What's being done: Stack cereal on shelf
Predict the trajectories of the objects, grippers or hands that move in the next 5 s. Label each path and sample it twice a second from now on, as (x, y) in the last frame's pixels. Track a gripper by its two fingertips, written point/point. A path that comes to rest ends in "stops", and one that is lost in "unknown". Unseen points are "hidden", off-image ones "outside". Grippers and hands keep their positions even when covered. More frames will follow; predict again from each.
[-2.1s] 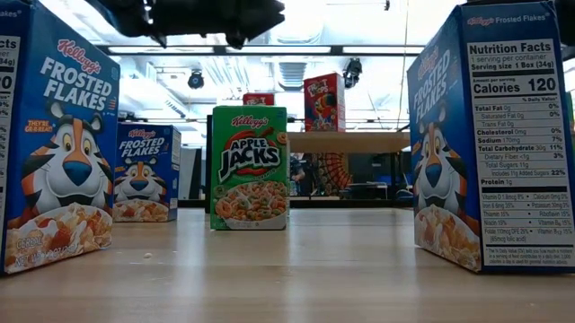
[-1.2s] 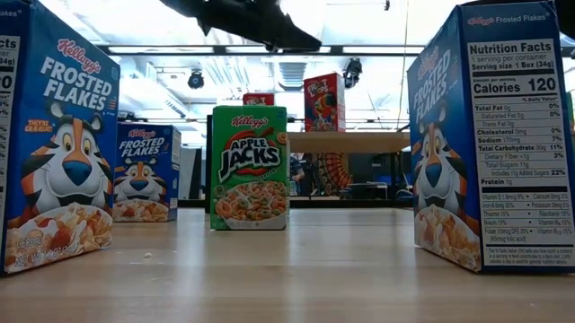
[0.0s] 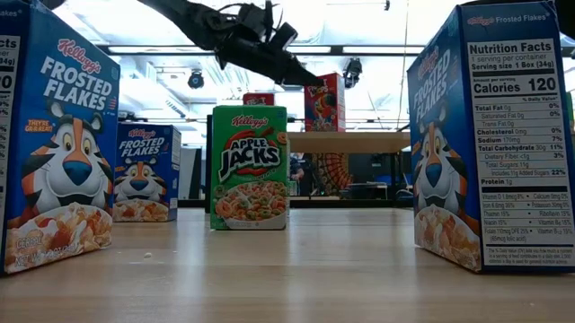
red Froot Loops box: (324, 103) (324, 103) (324, 103) (323, 102) (323, 103) (323, 103) (324, 103) (324, 103) (324, 95) (302, 95) (276, 96)
robot's left gripper: (321, 82)/(321, 82) (321, 86)/(321, 85) (322, 83)/(322, 81) (319, 78)/(318, 75) (319, 78)/(319, 74) (319, 79)/(320, 75) (321, 83)/(323, 78) (321, 87)/(322, 84) (322, 78)/(322, 75) (301, 60)/(298, 54) (269, 71)/(268, 67)

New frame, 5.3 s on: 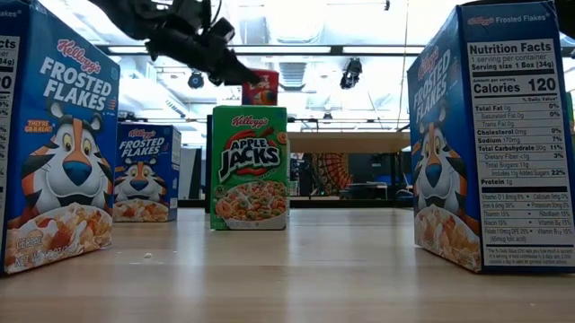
robot's left gripper: (257, 84)/(258, 81) (252, 93)/(253, 89) (255, 98)/(255, 95) (255, 99)/(255, 96) (253, 96)/(254, 92) (235, 78)/(235, 72) (237, 103)/(236, 100) (242, 106)/(242, 104) (237, 91)/(237, 89) (223, 65)/(222, 61) (217, 75)/(215, 71)
robot's right gripper: outside outside outside outside outside outside outside outside outside outside (373, 32)/(373, 32)

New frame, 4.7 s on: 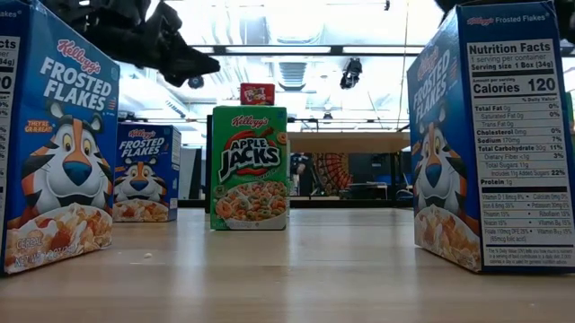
green Apple Jacks box: hidden hidden hidden hidden hidden hidden hidden hidden hidden (345, 48) (340, 71)
robot's left gripper: (218, 68)/(217, 65) (218, 72)/(216, 68) (220, 60)/(217, 54) (221, 50)/(218, 44) (221, 50)/(218, 44) (221, 51)/(218, 45) (221, 51)/(218, 45) (221, 51)/(218, 45) (222, 47)/(219, 41) (221, 42)/(218, 36) (220, 28)/(217, 23)
robot's right gripper: outside (374, 52)/(374, 52) (408, 72)/(408, 72) (445, 67)/(445, 67) (460, 75)/(455, 84) (529, 76)/(496, 97) (525, 96)/(489, 112) (524, 114)/(497, 122) (488, 78)/(475, 89) (367, 19)/(368, 33) (344, 54)/(347, 58)

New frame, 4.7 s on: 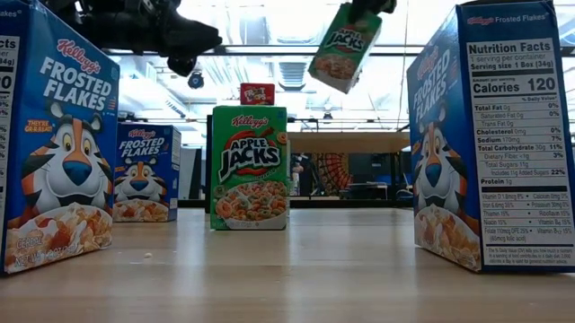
green Apple Jacks box: (345, 48) (336, 86) (332, 96) (327, 106) (327, 106) (327, 106) (326, 106) (320, 108) (314, 109) stops
robot's right gripper: (351, 27)/(354, 34) (339, 73)/(341, 76) (332, 89)/(333, 90) (327, 81)/(329, 83) (330, 45)/(332, 50) (335, 66)/(335, 66) (344, 100)/(344, 100) (332, 116)/(332, 116) (328, 118)/(329, 118) (326, 123)/(326, 123) (313, 125)/(313, 125)

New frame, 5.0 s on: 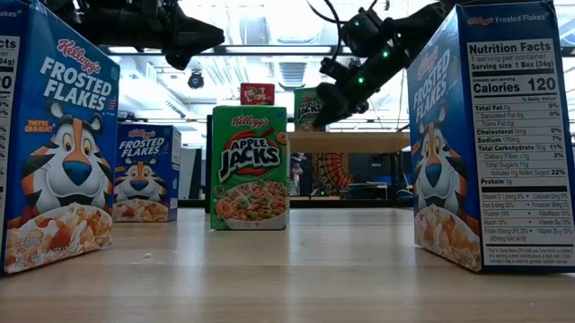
robot's left gripper: (223, 38)/(222, 34) (223, 38)/(222, 34) (223, 39)/(222, 34) (224, 39)/(222, 35) (224, 39)/(222, 35) (224, 40)/(222, 34) (225, 32)/(223, 24) (227, 17)/(224, 7) outside (218, 27)/(222, 17) (152, 72)/(152, 64)
robot's right gripper: (313, 125)/(313, 125) (312, 128)/(313, 128) (307, 132)/(308, 132) (306, 127)/(306, 127) (306, 125)/(306, 125) (312, 95)/(312, 95) (336, 68)/(336, 68) (353, 42)/(353, 43) (359, 32)/(359, 32) (367, 16)/(367, 16) (369, 7)/(369, 7)

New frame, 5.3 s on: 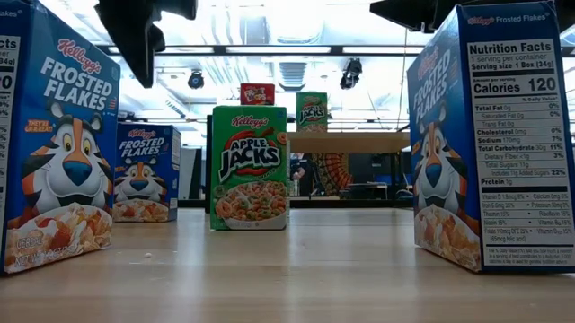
blue Frosted Flakes box: (146, 172) (146, 172) (146, 172) (145, 172) (145, 171) (163, 150) (233, 75) (295, 27) (316, 48) (336, 67) (341, 84)
robot's left gripper: (145, 88)/(140, 80) (146, 114)/(134, 110) (159, 124)/(149, 123) (152, 134)/(141, 132) (152, 141)/(142, 139) (160, 127)/(154, 124) (233, 43)/(229, 33) (279, 4)/outside (300, 32)/(305, 29) (322, 47)/(326, 46) (328, 71)/(334, 70)
robot's right gripper: (369, 7)/(369, 7) (369, 8)/(369, 8) (369, 9)/(369, 9) (368, 10)/(368, 11) (368, 11)/(368, 11) (375, 10)/(375, 11) outside outside outside stops

